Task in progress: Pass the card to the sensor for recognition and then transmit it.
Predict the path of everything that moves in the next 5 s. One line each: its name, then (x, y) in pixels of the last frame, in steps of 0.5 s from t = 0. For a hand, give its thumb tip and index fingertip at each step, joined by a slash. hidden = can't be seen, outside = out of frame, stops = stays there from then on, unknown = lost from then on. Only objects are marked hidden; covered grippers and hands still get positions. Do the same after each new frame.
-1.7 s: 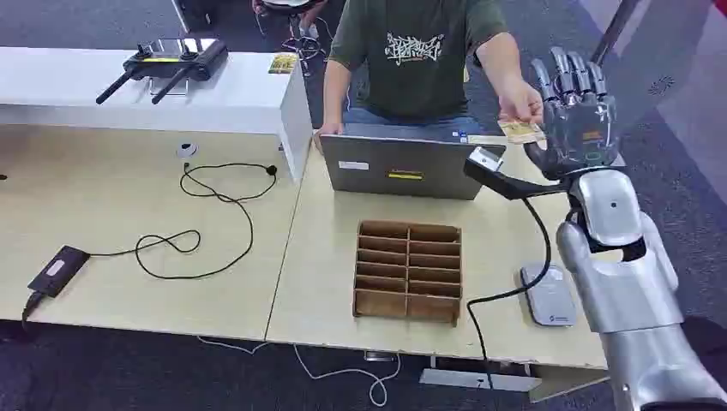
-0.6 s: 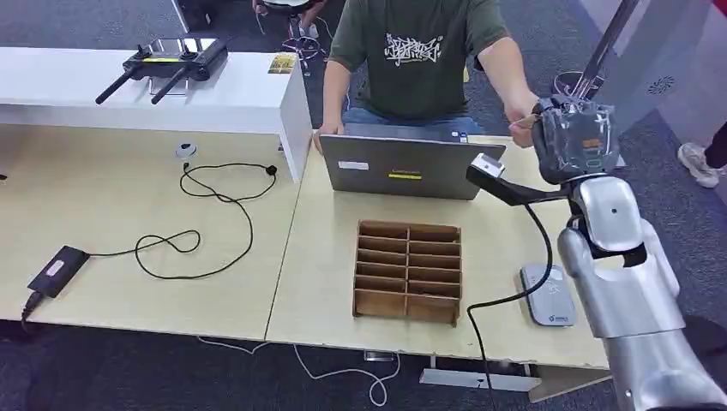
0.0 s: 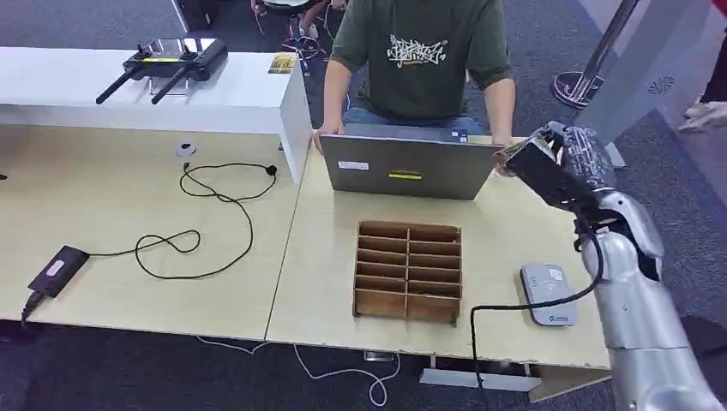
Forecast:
yellow printed card: (519, 149) (549, 161) (585, 185) (613, 225) (612, 257) (584, 265) (566, 258) (580, 282) (585, 302) (566, 297) (553, 289)
robot hand: (536, 146)/(538, 136) (568, 155)/(571, 147) (606, 180)/(610, 173) (634, 222)/(639, 215) (631, 255)/(638, 249) (601, 262)/(609, 256) (579, 257)/(587, 250) (595, 279)/(602, 273) (601, 298)/(608, 292) (580, 292)/(588, 286) (565, 284)/(573, 277)

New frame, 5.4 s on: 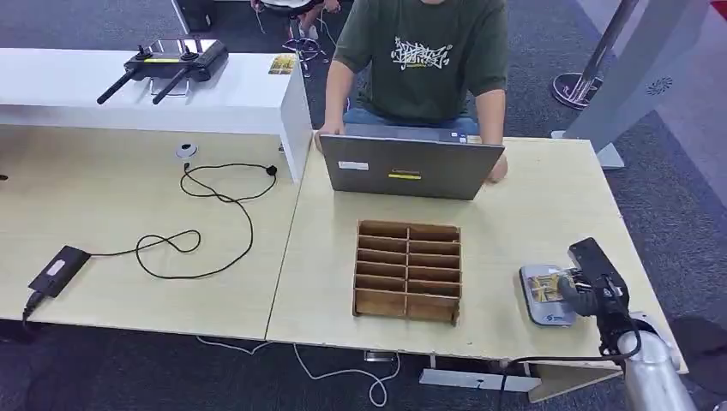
yellow printed card: (551, 287) (564, 261) (589, 227) (585, 181) (561, 133) (537, 114) (513, 103) (493, 94) (475, 91) (392, 70) (299, 69)
robot hand: (563, 282)/(570, 275) (573, 256)/(580, 249) (595, 222)/(601, 217) (588, 180)/(595, 172) (564, 135)/(574, 125) (538, 117)/(549, 106) (513, 106)/(521, 93) (492, 98)/(500, 83) (489, 105)/(500, 78) (480, 123)/(503, 48) (480, 124)/(502, 48)
human hand on the right: (490, 169)/(493, 182) (490, 169)/(493, 182) (490, 169)/(493, 182) (500, 135)/(498, 147) (518, 77)/(507, 89) (509, 78)/(504, 87) (494, 93)/(497, 99) (482, 104)/(492, 109) (470, 97)/(476, 102) (407, 74)/(398, 79) (317, 61)/(314, 71)

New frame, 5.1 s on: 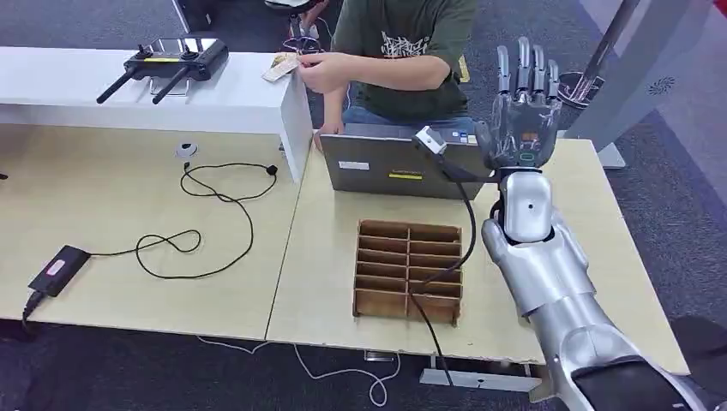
robot hand: (480, 124)/(502, 48) (492, 125)/(521, 48) (503, 126)/(540, 49) (519, 141)/(564, 69) (534, 167)/(588, 100) (546, 192)/(605, 129) (557, 216)/(620, 157) (568, 241)/(635, 185) (571, 275)/(638, 220) (558, 295)/(617, 238) (533, 307)/(581, 247)
human hand on the left: (340, 135)/(326, 151) (337, 144)/(325, 159) (333, 153)/(324, 166) (332, 165)/(326, 178) stops
human hand on the right: (299, 59)/(298, 69) (386, 111)/(387, 123) (473, 163)/(476, 177) (488, 179)/(491, 190) (486, 181)/(490, 191) stops

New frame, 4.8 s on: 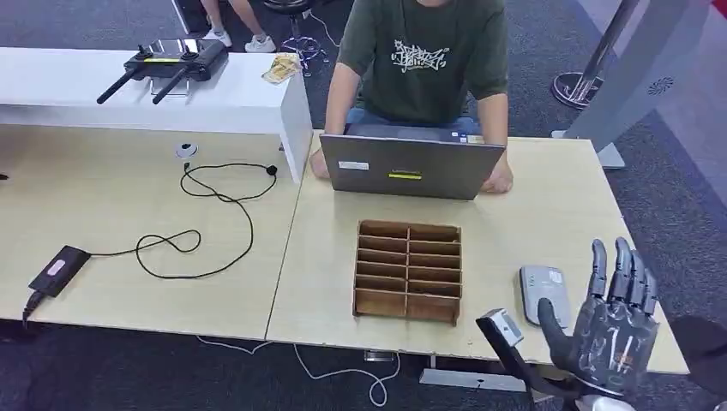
robot hand: (544, 300)/(598, 242) (517, 317)/(557, 255) (489, 335)/(516, 268) (463, 347)/(479, 277) (445, 338)/(455, 271) (432, 330)/(437, 265) (430, 322)/(433, 258) (435, 313)/(438, 251) (444, 319)/(451, 255) (448, 324)/(461, 261) (442, 318)/(461, 253)

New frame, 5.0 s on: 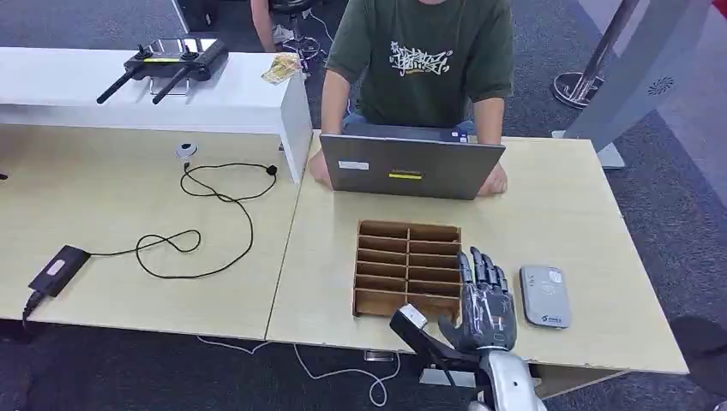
robot hand: (442, 318)/(461, 253) (436, 319)/(456, 257) (434, 319)/(452, 257) (431, 318)/(449, 257) (430, 318)/(447, 257) (432, 319)/(448, 257) stops

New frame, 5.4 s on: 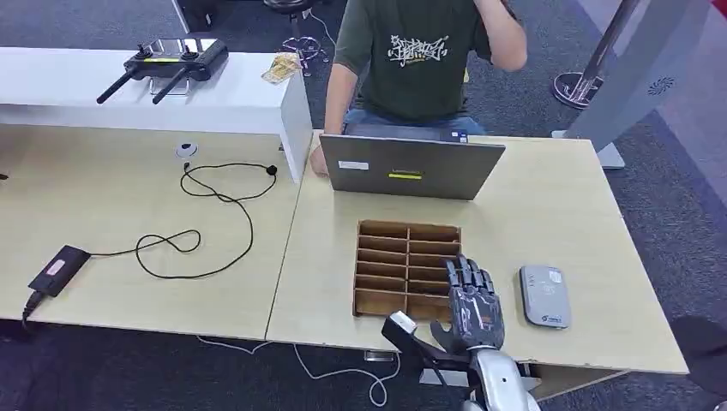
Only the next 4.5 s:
yellow printed card: hidden hidden hidden hidden hidden hidden (443, 295) (444, 293) (462, 271) (486, 265)
robot hand: (434, 322)/(449, 262) (434, 322)/(449, 262) (438, 302)/(441, 284) (435, 311)/(447, 265) (435, 319)/(450, 260) (436, 318)/(450, 263) (443, 299)/(446, 286) (443, 297)/(446, 286) (467, 275)/(470, 265) (494, 270)/(501, 258)
human hand on the right: outside outside outside outside outside outside outside outside (485, 39)/(498, 39) (490, 159)/(495, 170)

